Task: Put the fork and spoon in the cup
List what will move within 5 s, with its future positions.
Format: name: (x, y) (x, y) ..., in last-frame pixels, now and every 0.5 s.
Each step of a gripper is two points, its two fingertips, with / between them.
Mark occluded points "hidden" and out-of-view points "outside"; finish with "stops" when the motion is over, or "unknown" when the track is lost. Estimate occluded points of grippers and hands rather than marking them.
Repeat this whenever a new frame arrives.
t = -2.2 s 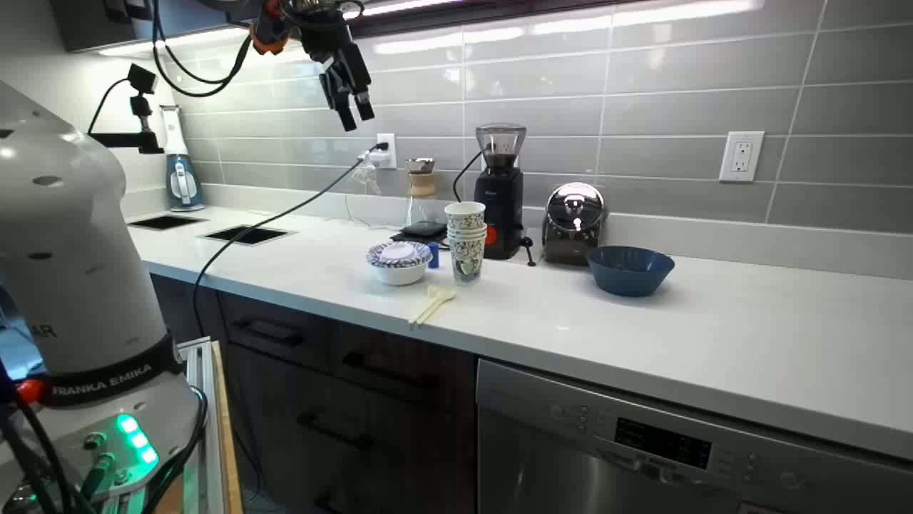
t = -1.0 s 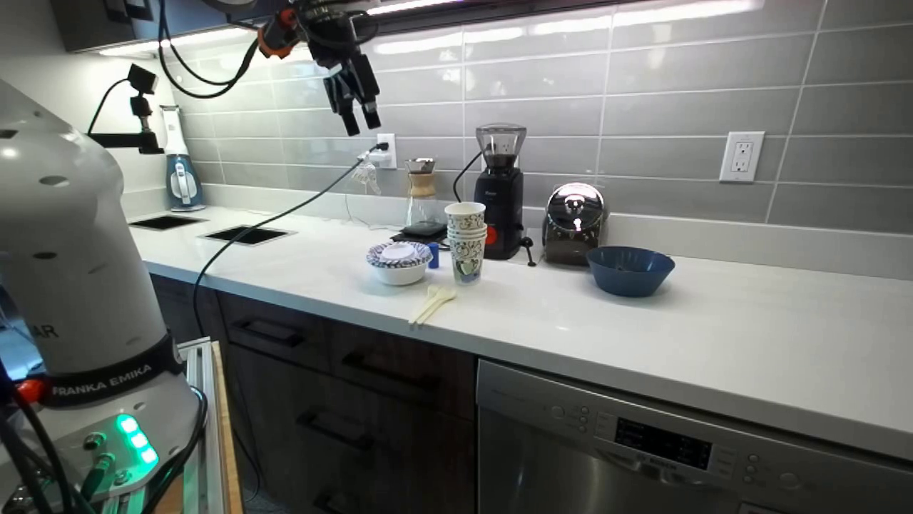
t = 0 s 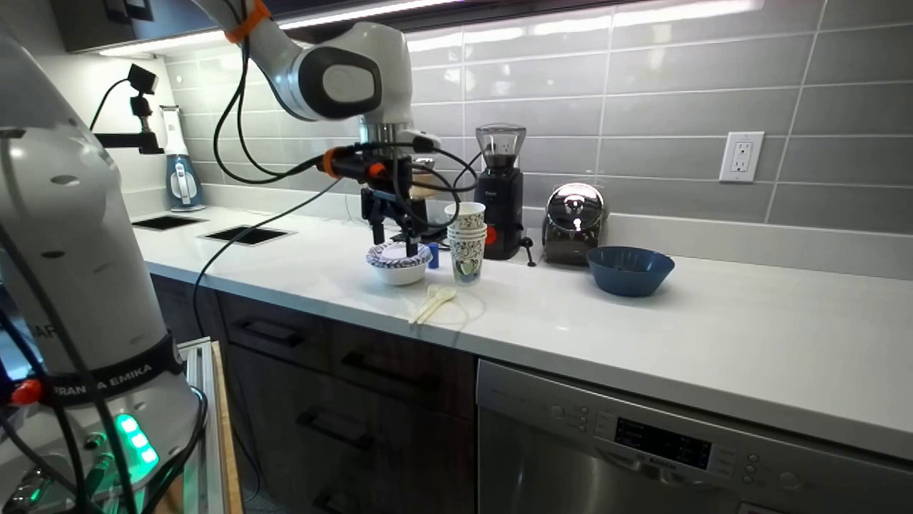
cream plastic fork: (427, 304) (427, 304) (427, 304) (427, 304) (427, 304) (427, 304) (427, 304) (429, 302) (433, 291) (452, 267) (466, 234)
cream plastic spoon: (437, 306) (437, 306) (437, 306) (437, 306) (437, 306) (437, 306) (437, 306) (436, 303) (439, 292) (457, 269) (471, 236)
gripper: (411, 255)/(381, 244) (416, 268)/(386, 256) (414, 274)/(384, 261) (417, 291)/(387, 278) (425, 296)/(393, 285) (441, 302)/(408, 292) (446, 310)/(424, 302) (439, 304)/(432, 301) (437, 296)/(430, 293) (460, 271)/(453, 269) (473, 238)/(466, 236)

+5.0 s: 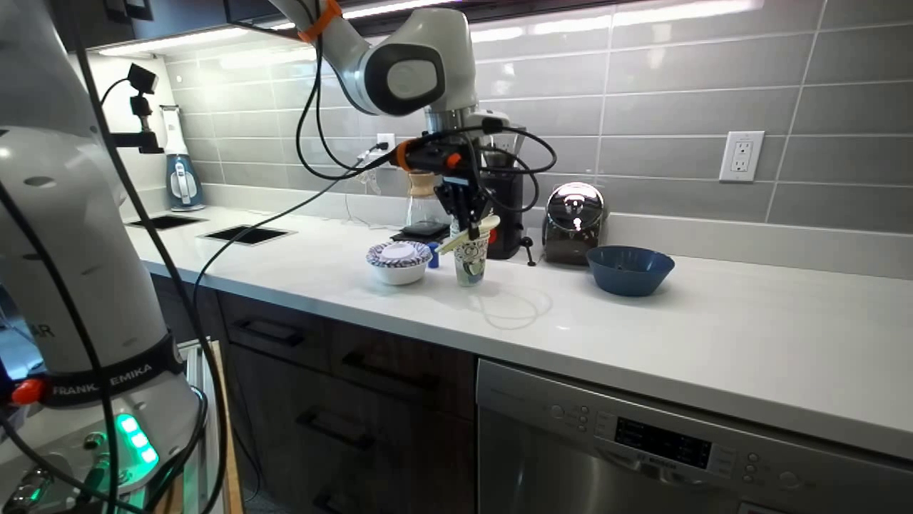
cream plastic fork: (466, 234) (472, 186) (458, 167) (460, 162) (473, 162) (478, 163) (478, 161) (476, 168) (474, 183) (473, 203) (474, 221)
cream plastic spoon: (471, 236) (476, 187) (462, 168) (465, 164) (476, 162) (481, 163) (481, 161) (479, 168) (476, 183) (476, 203) (476, 221)
gripper: (473, 238)/(466, 236) (481, 188)/(474, 188) (463, 167)/(457, 165) (465, 164)/(459, 162) (482, 155)/(475, 153) (485, 161)/(478, 159) (483, 160)/(476, 158) (480, 163)/(473, 161) (478, 186)/(471, 185) (481, 207)/(470, 205) (490, 189)/(461, 185)

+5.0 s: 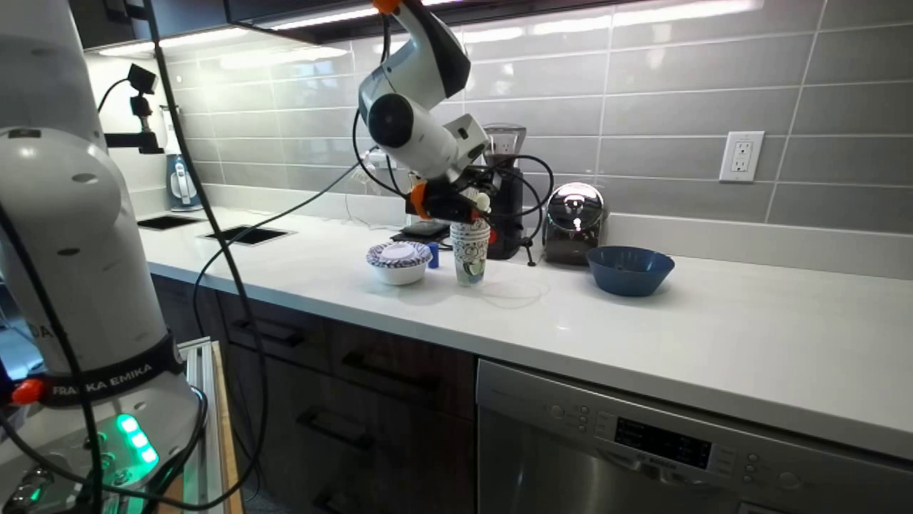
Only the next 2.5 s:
gripper: (490, 189)/(461, 185) (505, 145)/(468, 147) (493, 163)/(459, 169) (463, 233)/(432, 228) (456, 246)/(424, 231) (456, 164)/(423, 144)

